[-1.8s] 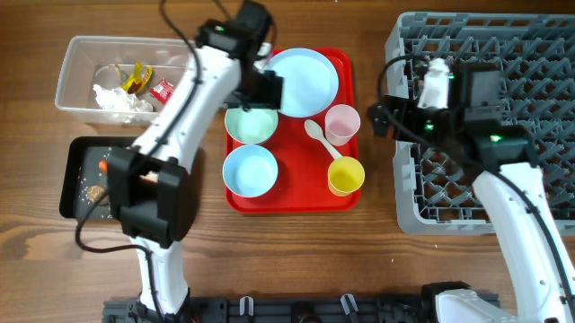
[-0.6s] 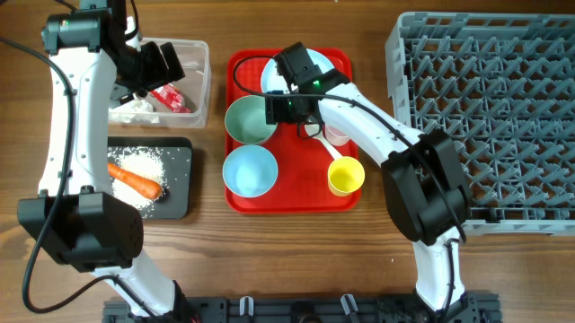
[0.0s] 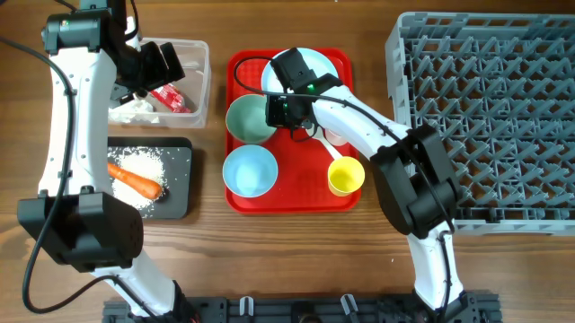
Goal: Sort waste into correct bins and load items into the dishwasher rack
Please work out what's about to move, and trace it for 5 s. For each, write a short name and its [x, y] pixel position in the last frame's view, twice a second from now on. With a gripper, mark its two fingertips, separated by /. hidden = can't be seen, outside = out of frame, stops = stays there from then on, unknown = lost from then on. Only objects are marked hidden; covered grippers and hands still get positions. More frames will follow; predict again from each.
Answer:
green bowl: [252, 119] [257, 114] [326, 86] [395, 58] [464, 30] [452, 44] [433, 61] [429, 62] [424, 71] stops
robot's right gripper: [274, 119]/[275, 119] [285, 112]/[285, 112] [440, 36]/[440, 37] [491, 2]/[491, 2] [476, 23]/[476, 23] [462, 39]/[462, 39] [429, 45]/[461, 30] [401, 43]/[434, 30] [378, 61]/[414, 51] [292, 80]/[334, 71] [257, 166]/[288, 161]

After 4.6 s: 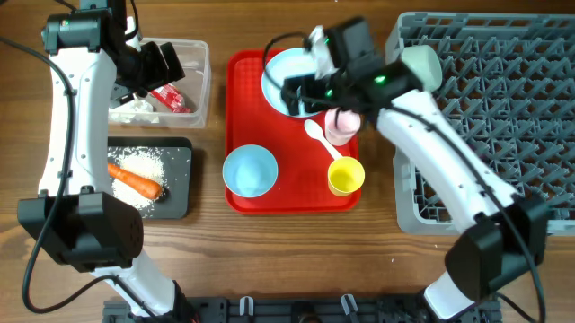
blue bowl: [250, 170] [253, 165] [256, 160] [258, 156] hidden hidden [472, 103] [459, 107] [439, 119] hidden hidden
robot's right gripper: [280, 101]/[320, 93] [261, 172]/[289, 170] [280, 171]/[280, 171] [296, 136]/[297, 136] [441, 91]/[442, 91] [491, 94]/[492, 94] [481, 100]/[481, 100] [462, 98]/[463, 98] [414, 125]/[450, 100] [377, 99]/[422, 82] [307, 88]/[345, 80]

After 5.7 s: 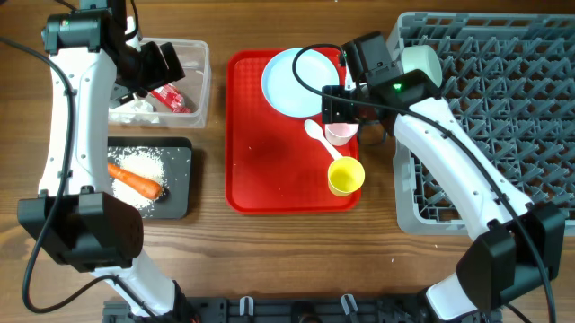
robot's right gripper: [324, 107]/[355, 107] [319, 91]/[347, 92] [339, 35]/[360, 39] [322, 83]/[335, 84] [321, 83]/[334, 84] [329, 78]/[345, 79] [331, 81]/[344, 81] [324, 83]/[335, 83] [323, 84]/[333, 84] [324, 88]/[332, 88] [326, 88]/[327, 88]

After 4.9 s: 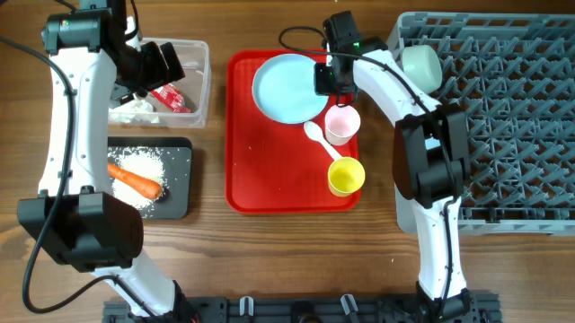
light blue plate: [290, 88] [314, 51] hidden hidden hidden [474, 48] stops
robot's left gripper: [136, 96]/[180, 77] [136, 96]/[180, 77] [136, 96]/[180, 77] [136, 96]/[180, 77] [136, 96]/[180, 77] [136, 96]/[180, 77] [136, 96]/[180, 77] [136, 96]/[180, 77] [136, 96]/[180, 77] [136, 87]/[179, 68] [176, 89]/[216, 69]
robot's right gripper: [326, 88]/[327, 88] [339, 59]/[340, 59] [474, 17]/[475, 17] [571, 28]/[571, 28] [547, 29]/[547, 29] [516, 35]/[520, 35] [471, 17]/[522, 17] [355, 70]/[402, 62] [332, 141]/[366, 135] [351, 120]/[389, 117] [415, 97]/[458, 104]

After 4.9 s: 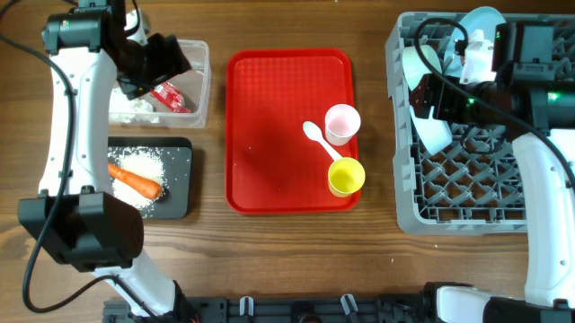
yellow cup: [346, 176] [346, 176] [346, 176] [341, 163] [323, 109] [316, 85] [318, 81] [318, 78] [318, 74] [349, 34] [354, 10]
robot's left gripper: [158, 86]/[193, 68] [308, 135]/[347, 145] [322, 165]/[341, 170] [326, 174]/[326, 174] [292, 103]/[292, 103] [302, 82]/[302, 82] [303, 80]/[303, 80] [303, 79]/[303, 79] [302, 84]/[304, 82] [301, 86]/[301, 86] [301, 90]/[305, 89]
robot's right gripper: [411, 97]/[454, 104] [419, 97]/[463, 103] [419, 97]/[463, 104] [419, 97]/[463, 104] [377, 86]/[405, 86] [345, 94]/[351, 82] [318, 97]/[322, 84] [318, 94]/[321, 83] [318, 89]/[322, 78] [322, 83]/[327, 73] [322, 83]/[328, 72]

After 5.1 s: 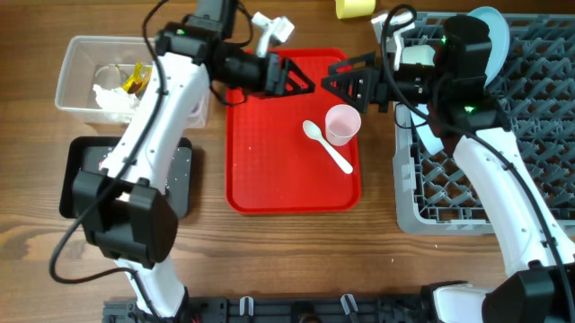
yellow cup: [355, 5] [360, 14] [366, 25] [373, 33] [374, 34] [375, 34] [374, 37] [373, 38] [373, 37] [372, 36] [368, 38]
robot's left gripper: [301, 89]/[315, 88] [320, 21]/[352, 22] [338, 20]/[367, 20] [352, 35]/[381, 38] [363, 37]/[383, 40] [361, 38]/[385, 41] [358, 41]/[384, 44] [346, 39]/[372, 40] [356, 32]/[380, 43] [363, 34]/[363, 34] [353, 33]/[353, 33]
robot's right gripper: [324, 81]/[331, 68] [482, 49]/[505, 42] [472, 73]/[502, 73] [471, 72]/[500, 77] [473, 71]/[503, 78] [474, 71]/[506, 78] [474, 71]/[506, 78] [474, 71]/[506, 78] [474, 71]/[506, 78] [473, 72]/[503, 81] [472, 72]/[502, 82]

